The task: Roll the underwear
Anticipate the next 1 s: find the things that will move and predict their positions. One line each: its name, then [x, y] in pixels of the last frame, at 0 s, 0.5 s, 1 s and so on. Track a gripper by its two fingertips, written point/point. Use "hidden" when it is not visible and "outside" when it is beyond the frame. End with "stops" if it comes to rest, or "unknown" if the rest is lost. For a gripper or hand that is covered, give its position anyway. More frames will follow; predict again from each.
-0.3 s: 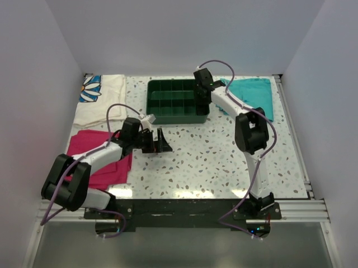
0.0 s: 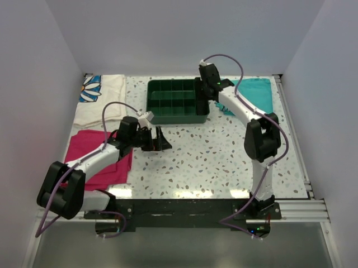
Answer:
robot's left gripper: [159, 146]/[171, 146] [157, 129]/[171, 132] [155, 118]/[170, 122]
robot's right gripper: [198, 97]/[205, 97] [205, 101]/[222, 99] [227, 113]/[245, 116]

